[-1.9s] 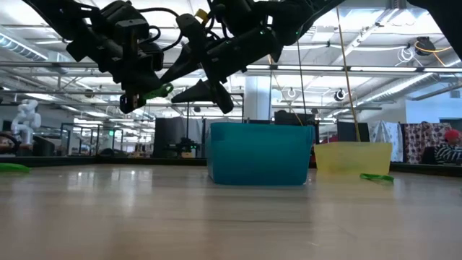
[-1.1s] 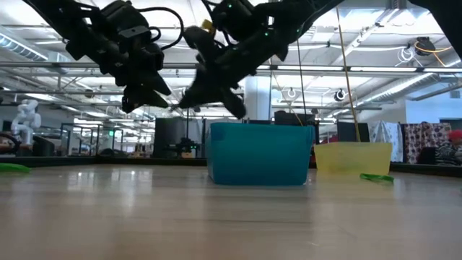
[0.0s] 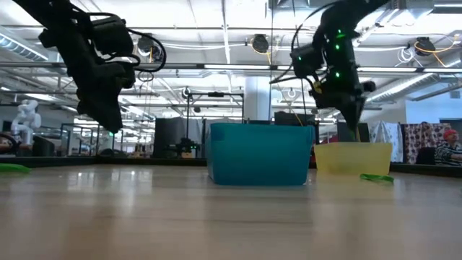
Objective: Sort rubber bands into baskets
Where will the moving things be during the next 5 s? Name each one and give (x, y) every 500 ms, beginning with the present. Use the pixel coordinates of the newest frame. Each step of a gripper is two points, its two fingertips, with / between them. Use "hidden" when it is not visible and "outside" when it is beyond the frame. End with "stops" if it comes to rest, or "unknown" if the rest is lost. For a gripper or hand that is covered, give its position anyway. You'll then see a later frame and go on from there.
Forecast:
green rubber band: (354, 137) (353, 153) hidden hidden hidden hidden hidden hidden hidden hidden hidden
green rubber band: hidden hidden hidden hidden hidden hidden hidden hidden (380, 121) (357, 130) (347, 139)
robot's left gripper: (116, 132)/(120, 127) (121, 130)/(126, 125) (127, 127)/(132, 121) (134, 124)/(138, 119) (147, 128)/(150, 124) (144, 146)/(147, 142) (151, 147)/(154, 143) (164, 139)/(167, 134) (176, 129)/(180, 122) (169, 134)/(173, 125) (162, 138)/(168, 128)
robot's right gripper: (354, 127)/(354, 127) (354, 139)/(357, 137) (342, 123)/(349, 122) (372, 98)/(378, 103) outside outside outside outside (416, 115)/(416, 115) (361, 128)/(361, 128) (347, 135)/(348, 134)

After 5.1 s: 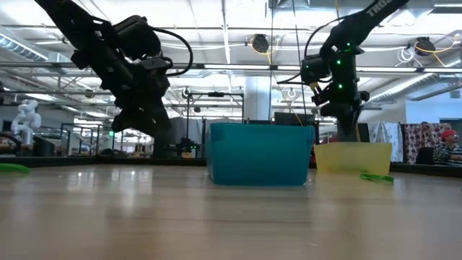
green rubber band: hidden hidden hidden hidden hidden hidden hidden (14, 121) hidden (150, 5) (170, 29)
robot's left gripper: (162, 138)/(169, 128) (168, 134)/(178, 121) (134, 122)/(140, 100) outside outside outside outside (49, 82)/(49, 80) outside outside (155, 24)/(154, 6)
robot's right gripper: (348, 135)/(350, 134) (337, 137)/(341, 137) (306, 98)/(312, 103) outside outside outside outside/(185, 7) outside/(179, 24) outside/(168, 16) outside/(164, 13) (167, 27)/(167, 27)

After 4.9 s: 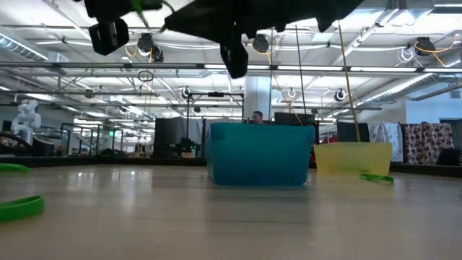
green rubber band: (154, 14) (234, 90) (322, 114) hidden hidden hidden hidden hidden hidden hidden hidden
green rubber band: hidden hidden hidden hidden hidden hidden hidden hidden (450, 189) (362, 95) (349, 118)
robot's left gripper: (160, 6)/outside (79, 113)/(80, 99) (50, 129)/(51, 124) (75, 128)/(84, 124) (85, 129)/(97, 126) (82, 131)/(94, 127) (91, 127)/(101, 122) (96, 125)/(104, 121) (93, 126)/(101, 122) (100, 124)/(108, 119) (99, 124)/(109, 118)
robot's right gripper: (167, 23)/(167, 24) (231, 72)/(231, 72) (349, 97)/(349, 97) (360, 124)/(360, 124) (357, 127)/(360, 125) (347, 115)/(353, 118) (408, 106)/(410, 112) outside outside (371, 100)/(371, 100) (348, 111)/(348, 111)

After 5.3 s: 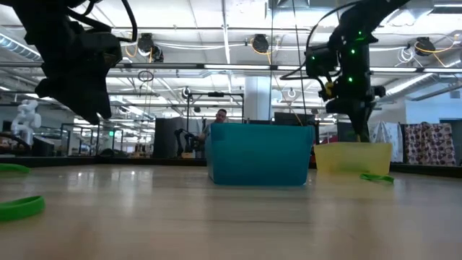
green rubber band: (12, 168) (12, 168) (11, 169) (25, 157) (97, 91) (169, 25) (180, 12) (175, 12) (179, 16) (190, 163) (183, 180)
robot's left gripper: (99, 124)/(109, 118) (25, 138)/(34, 140) (9, 162)/(15, 166) (8, 171)/(11, 175) (53, 160)/(53, 160) outside outside outside outside (191, 11)/outside (164, 46)/(164, 46)
robot's right gripper: (360, 132)/(360, 132) (352, 138)/(355, 136) (343, 129)/(349, 126) (320, 105)/(326, 106) (276, 68)/(279, 74) (234, 25)/(232, 32) outside outside outside outside (201, 25)/(200, 28)

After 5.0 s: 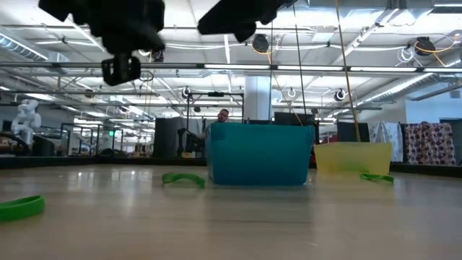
green rubber band: (183, 180) (183, 180) (180, 180) (174, 180) (170, 181) (170, 181) (168, 169) (158, 111) (152, 62) (153, 49) (173, 56)
robot's left gripper: (164, 46)/(164, 46) (171, 101)/(162, 92) (180, 180)/(162, 184) (174, 143)/(174, 143) (178, 92)/(177, 90) (189, 145)/(178, 135) (152, 210)/(133, 210) (148, 165)/(147, 165) (162, 58)/(162, 58) (176, 32)/(176, 32) (181, 40)/(181, 39)
robot's right gripper: (201, 25)/(200, 28) (186, 16)/(186, 29) (229, 4)/(228, 22) (233, 15)/(229, 30) (216, 22)/(213, 32) (217, 23)/(215, 35) (224, 33)/(222, 43) (219, 54)/(218, 61) (185, 42)/(183, 45) (180, 34)/(179, 39) (186, 45)/(184, 49)

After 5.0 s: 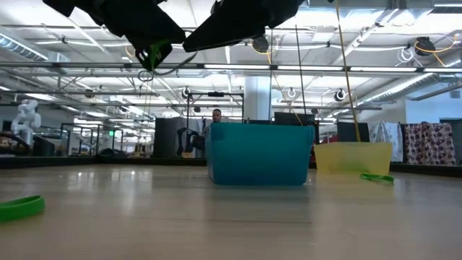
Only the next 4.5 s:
green rubber band: (18, 209) (18, 209) (18, 209) (18, 209) (18, 209) (19, 209) (19, 208) (18, 208) (43, 223) (56, 230)
green rubber band: (173, 56) (178, 64) (269, 95) (311, 120) (341, 143) hidden hidden hidden hidden hidden
robot's left gripper: (181, 40)/(181, 39) (186, 49)/(182, 37) (149, 74)/(147, 57) (124, 57)/(121, 38) (84, 89)/(80, 70) (19, 103)/outside outside outside outside outside
robot's right gripper: (186, 45)/(184, 49) (186, 49)/(186, 49) (267, 82)/(267, 82) (329, 128)/(329, 128) (346, 138)/(348, 136) (326, 130)/(333, 133) (273, 32)/(273, 46) outside outside outside

